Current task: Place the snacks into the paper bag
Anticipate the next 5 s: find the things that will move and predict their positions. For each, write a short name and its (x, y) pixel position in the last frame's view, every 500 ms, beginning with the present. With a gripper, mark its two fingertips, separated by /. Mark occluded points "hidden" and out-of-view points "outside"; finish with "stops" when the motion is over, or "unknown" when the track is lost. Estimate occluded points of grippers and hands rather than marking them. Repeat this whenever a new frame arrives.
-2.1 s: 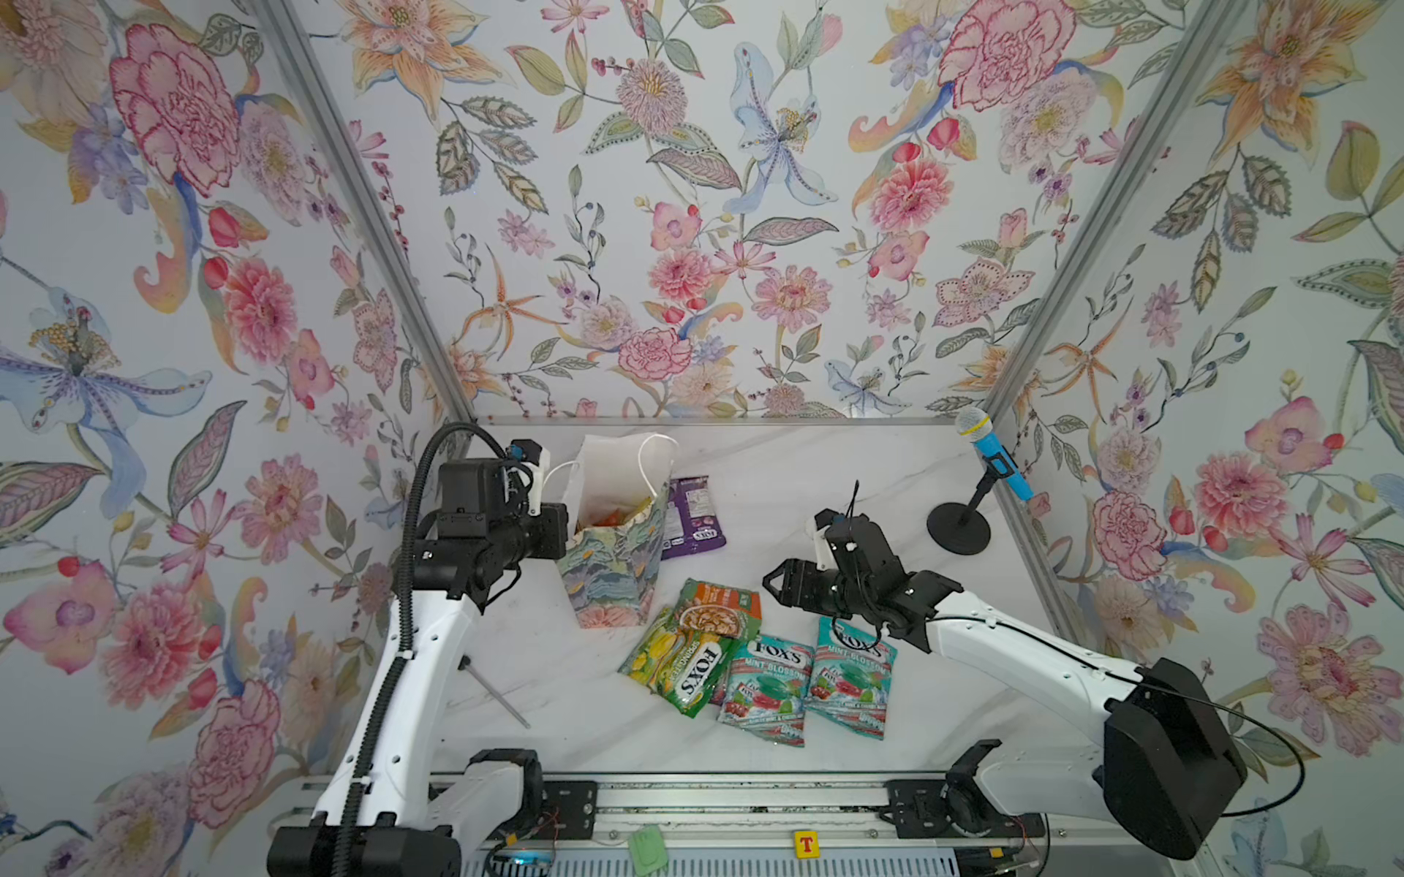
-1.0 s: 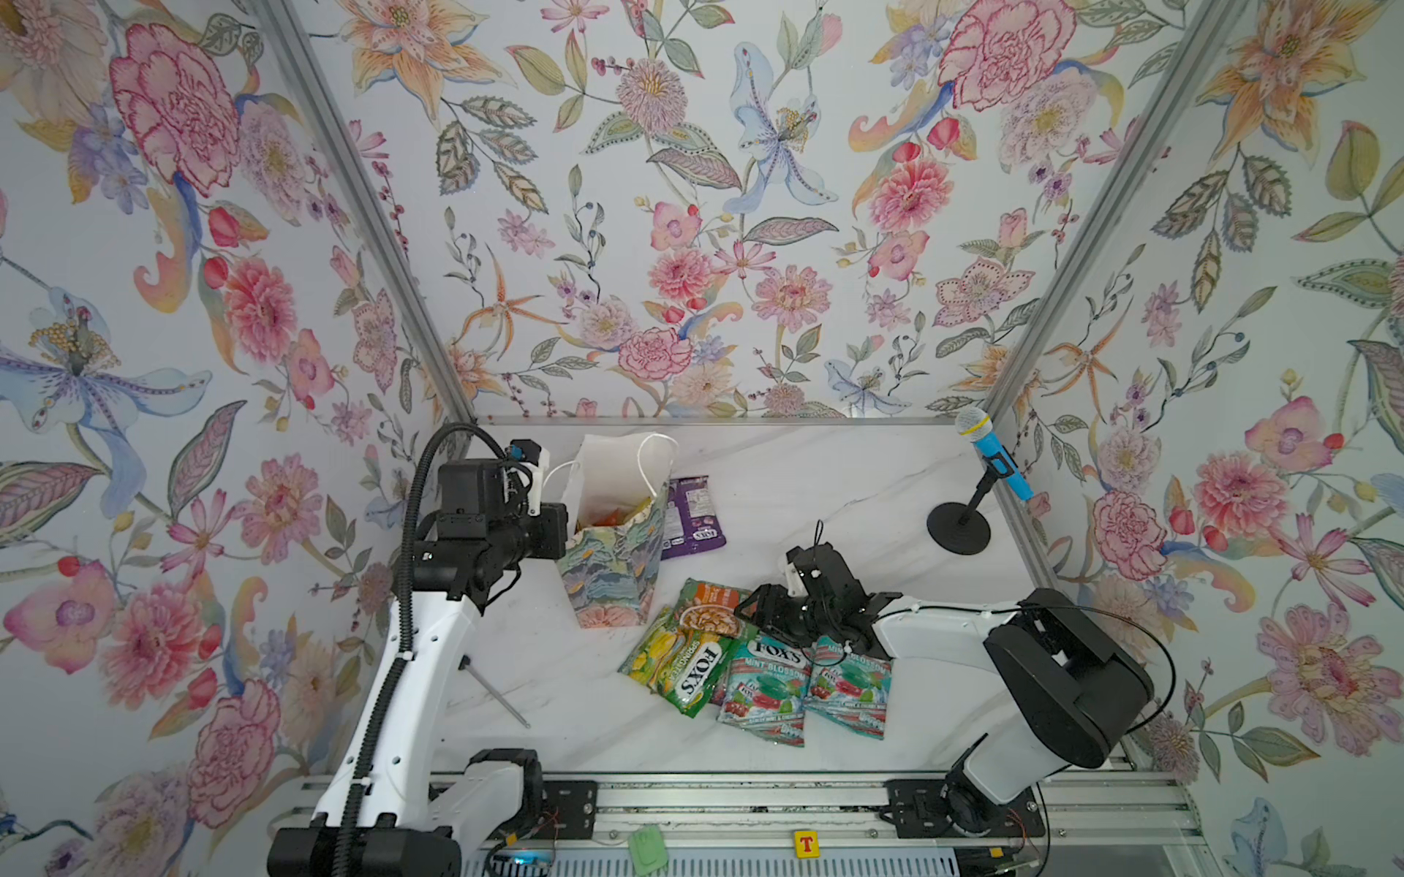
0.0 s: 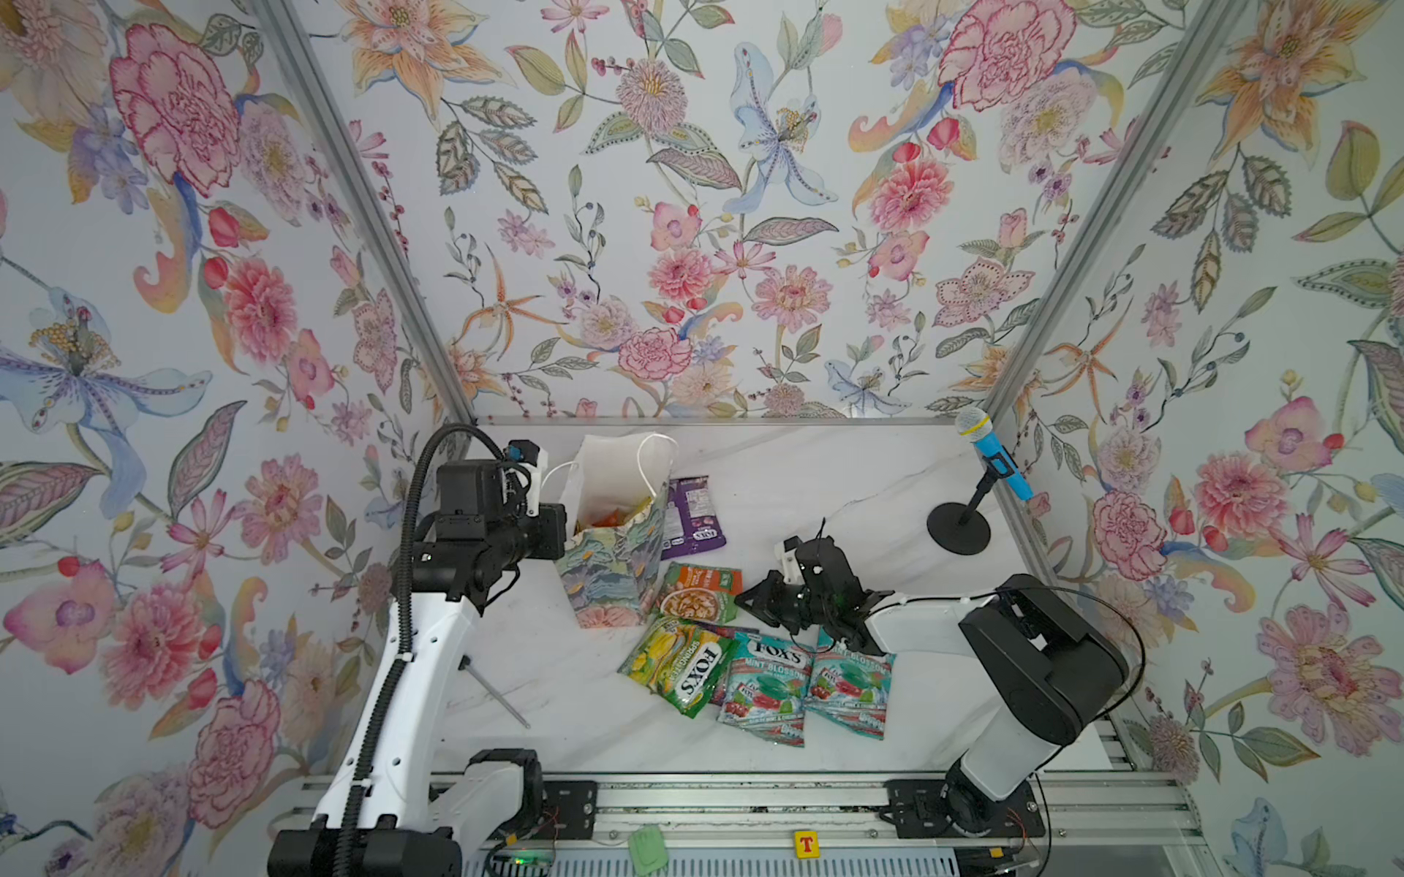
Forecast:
orange and green snack packet: (698, 594) (724, 553) (740, 534) (734, 462) (715, 388) (673, 362) (631, 379) (604, 428) (590, 453) (579, 475) (592, 486)
right gripper: (735, 596)/(735, 601) (733, 539)/(733, 544) (742, 519)/(742, 524) (731, 448)/(731, 452) (712, 374)/(712, 380) (670, 341)/(670, 347) (623, 363)/(623, 367) (598, 418)/(598, 423) (584, 446)/(584, 450) (576, 461)/(576, 466) (599, 458)/(597, 465)

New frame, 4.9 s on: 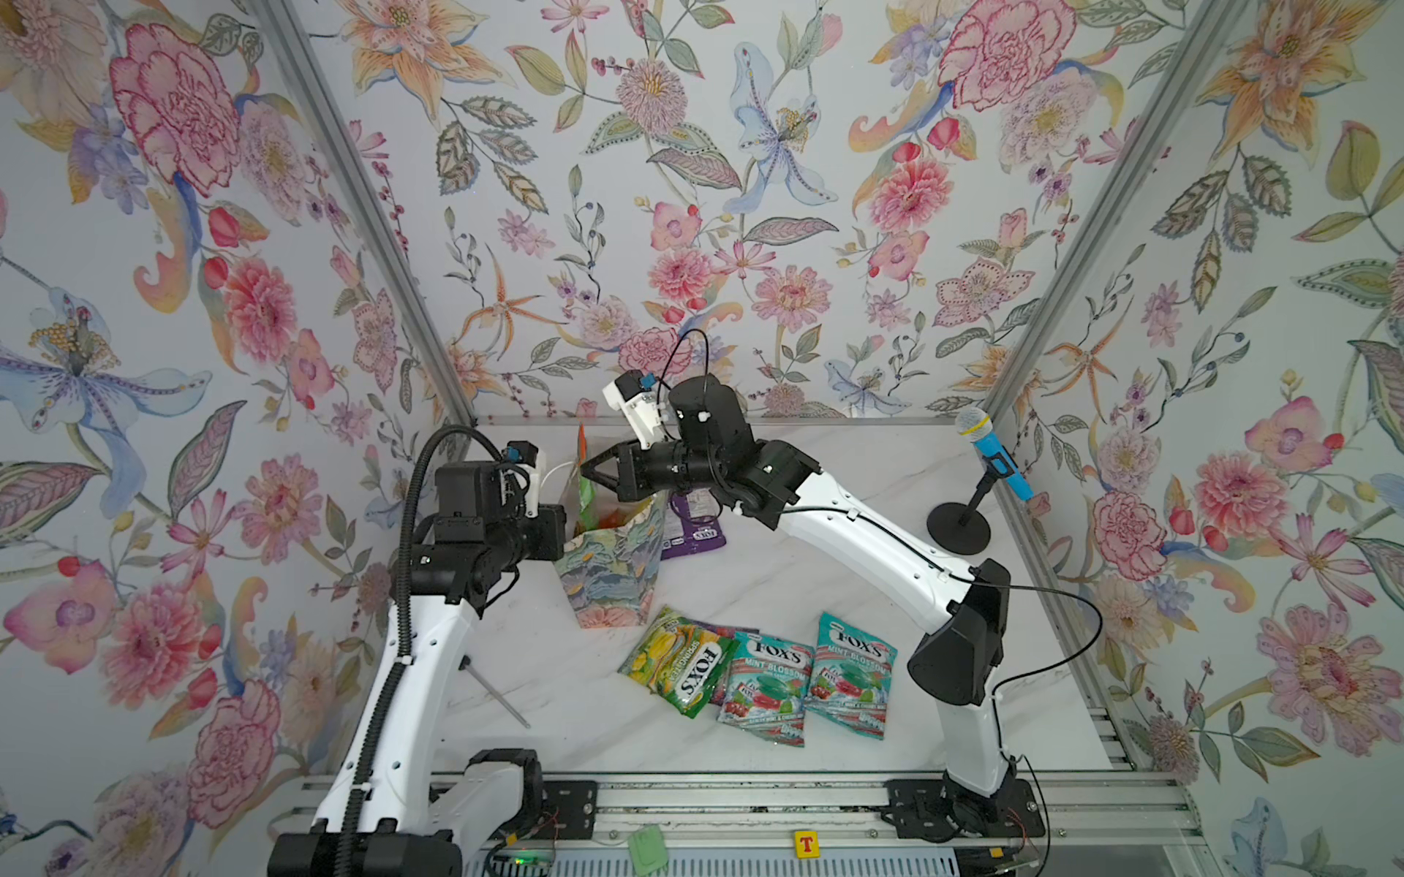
orange and green snack packet: (586, 480) (617, 508) stops
yellow-green Fox's candy bag: (676, 660) (676, 660) (676, 660) (676, 660) (676, 660) (676, 660) (675, 660) (667, 652) (695, 617) (738, 554) (748, 477)
right gripper: (581, 465)/(581, 471) (667, 432)/(660, 438) (749, 489)/(742, 495) (766, 585)/(757, 594) (741, 622)/(732, 633) (720, 651)/(711, 664) (710, 652)/(702, 664) (701, 643)/(698, 650) (711, 604)/(708, 611) (740, 536)/(739, 543) (746, 459)/(746, 465)

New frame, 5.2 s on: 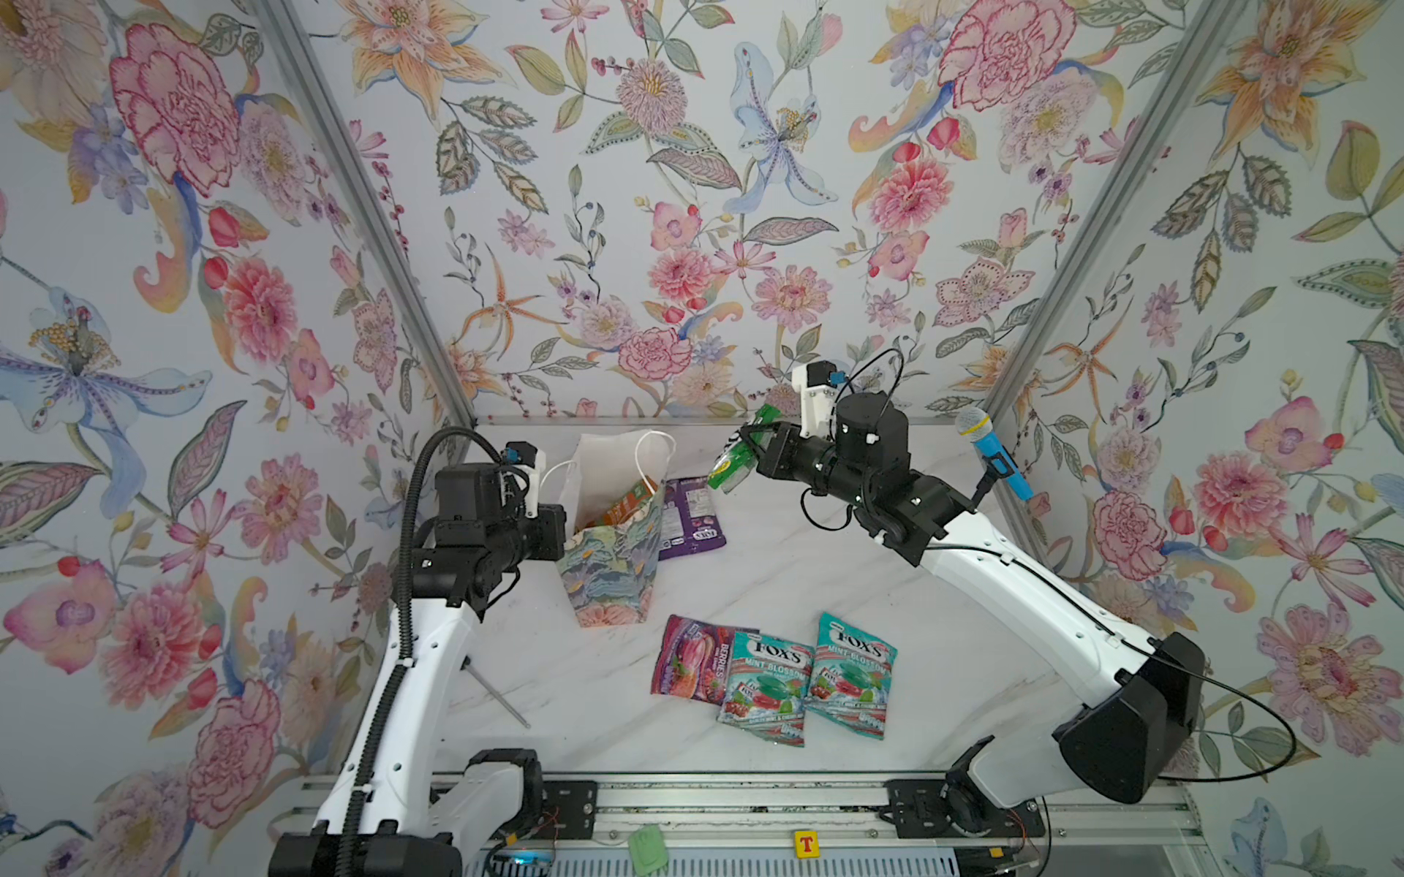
yellow-green Fox's candy bag: (741, 447) (720, 399) (684, 360) (632, 392) (606, 449) (597, 463) (588, 474) (592, 481) (594, 491) (594, 509) (594, 509)
right gripper: (739, 430)/(739, 436) (717, 377)/(717, 384) (680, 331)/(680, 338) (623, 364)/(623, 371) (597, 430)/(597, 436) (588, 441)/(588, 447) (579, 449)/(579, 456) (583, 451)/(582, 459) (602, 441)/(599, 450) (665, 401)/(658, 410) (749, 493)/(741, 501)

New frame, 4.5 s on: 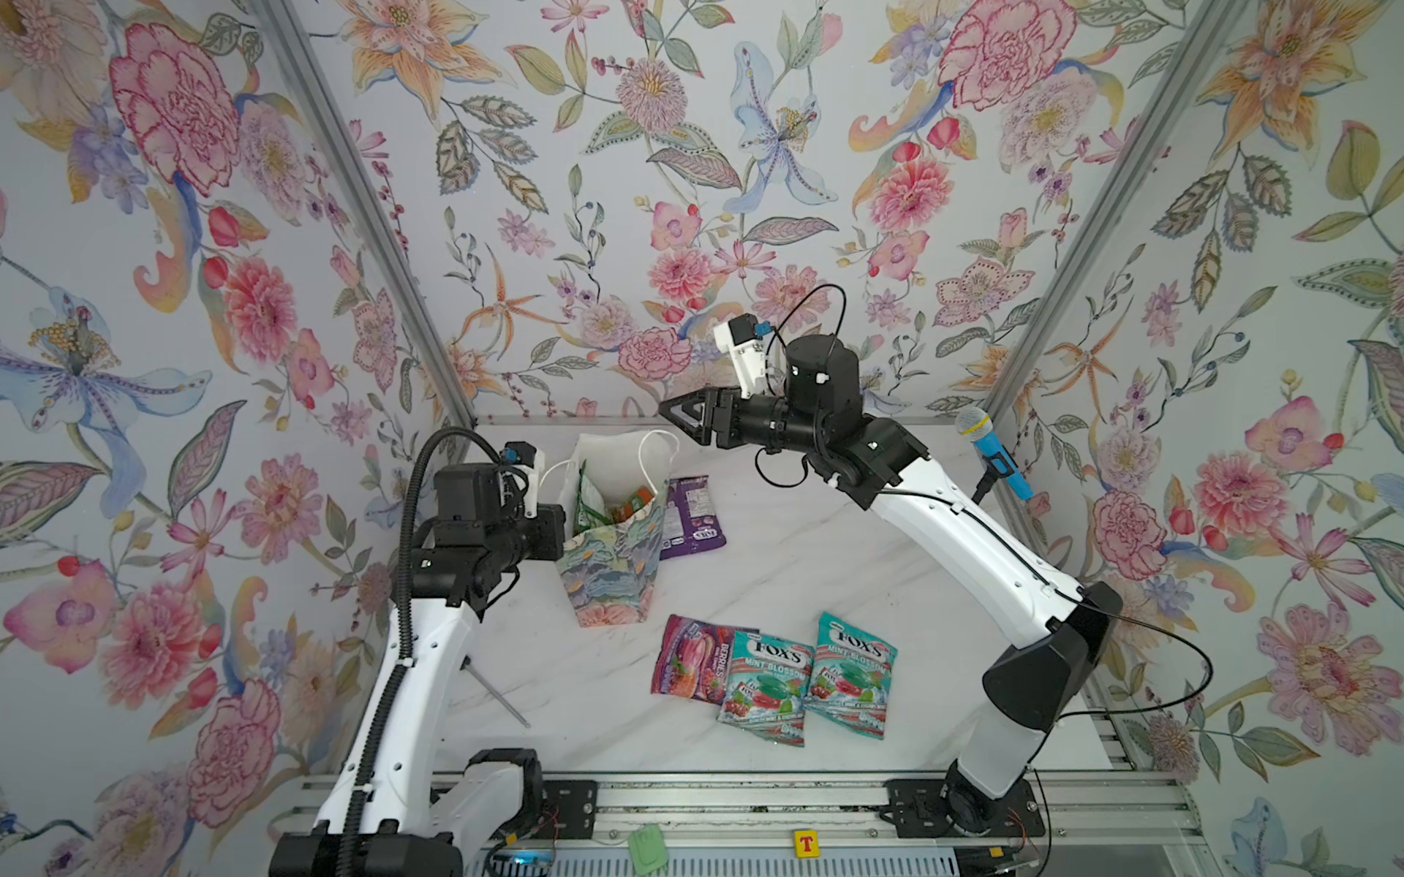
teal Fox's candy bag: (849, 675) (849, 675) (849, 675) (849, 675) (849, 675) (832, 668) (819, 661) (814, 656) (810, 646) (815, 617) (811, 575)
right gripper: (665, 401)/(658, 410) (749, 493)/(741, 501) (807, 574)/(799, 584) (836, 642)/(829, 656) (849, 667)/(842, 682) (836, 649)/(830, 658) (835, 642)/(831, 648) (833, 659)/(830, 666) (830, 664)/(828, 670) (824, 617)/(822, 623) (816, 569)/(815, 575)

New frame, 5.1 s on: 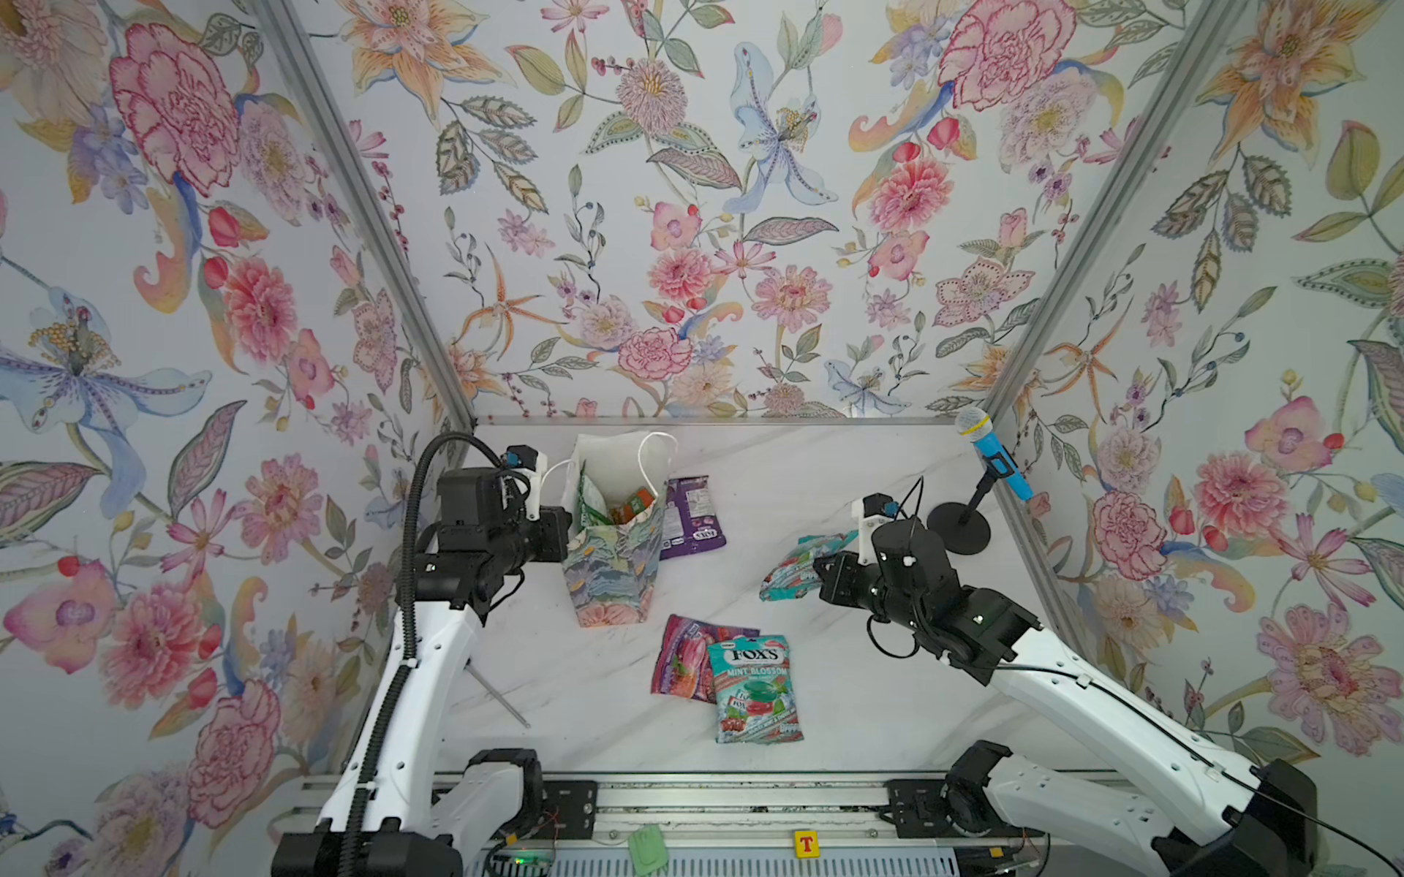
teal Fox's candy bag: (810, 566) (766, 460) (684, 408) (623, 413) (624, 454) (625, 474) (627, 485) hidden hidden hidden hidden
right gripper: (814, 559)/(814, 566) (772, 452)/(770, 458) (686, 393)/(686, 400) (625, 392)/(625, 398) (624, 425)/(624, 432) (627, 438)/(627, 445) (627, 447)/(623, 454) (627, 442)/(618, 451) (677, 521)/(668, 532) (729, 612)/(720, 626) (755, 662)/(746, 677)

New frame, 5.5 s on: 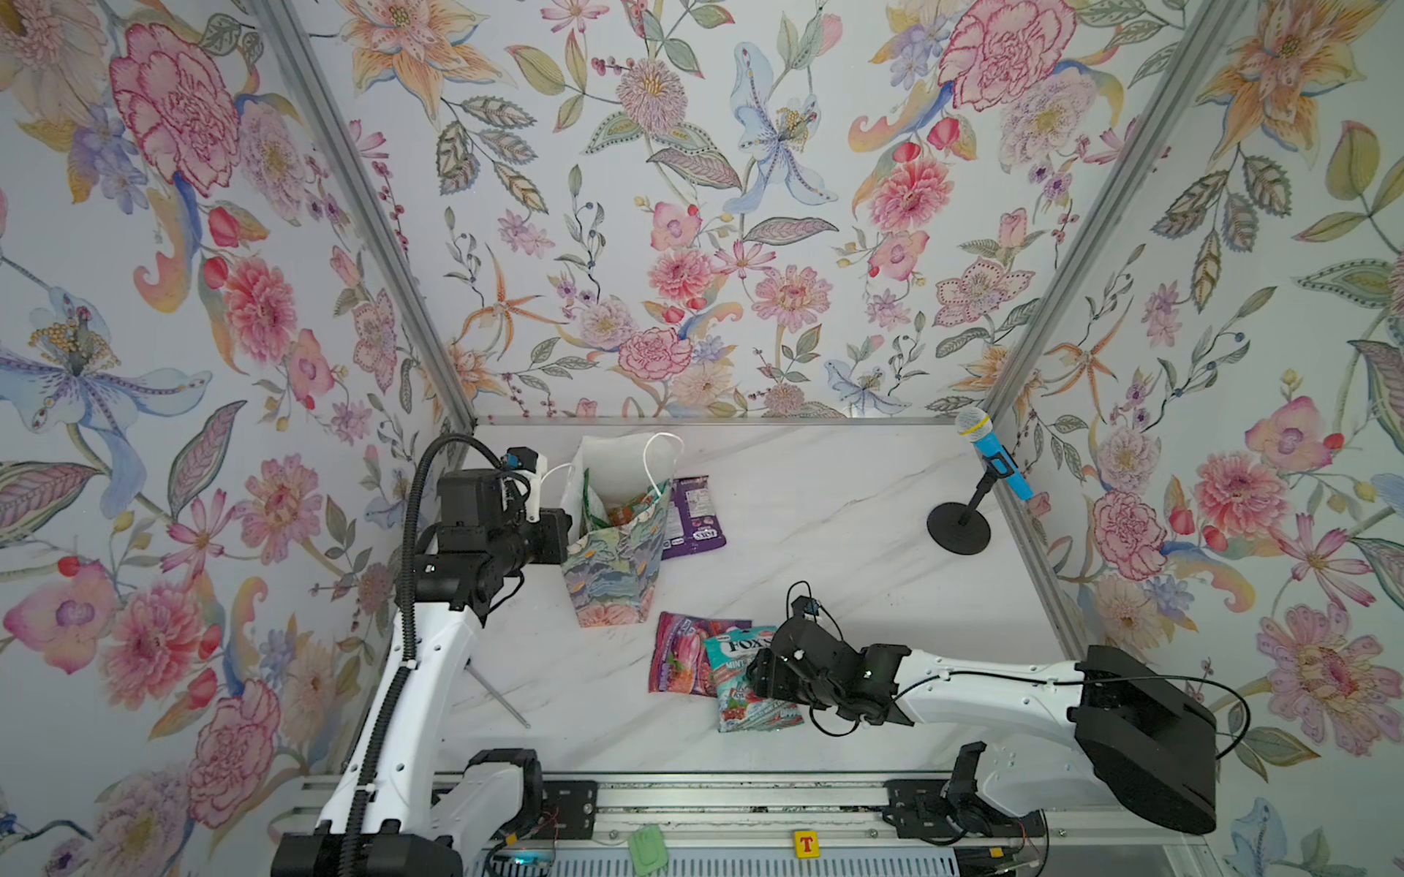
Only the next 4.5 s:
teal Fox's candy bag: (752, 680) (750, 667) (750, 667) (731, 671) (741, 634) (752, 583) (701, 496) (639, 423) (609, 409) (609, 448)
right gripper: (755, 660)/(746, 675) (761, 620)/(755, 631) (768, 651)/(761, 664) (759, 656)/(755, 662) (770, 618)/(768, 625) (773, 571)/(773, 578) (727, 485)/(726, 492) (668, 412)/(667, 418) (630, 396)/(630, 403) (626, 431)/(626, 438)

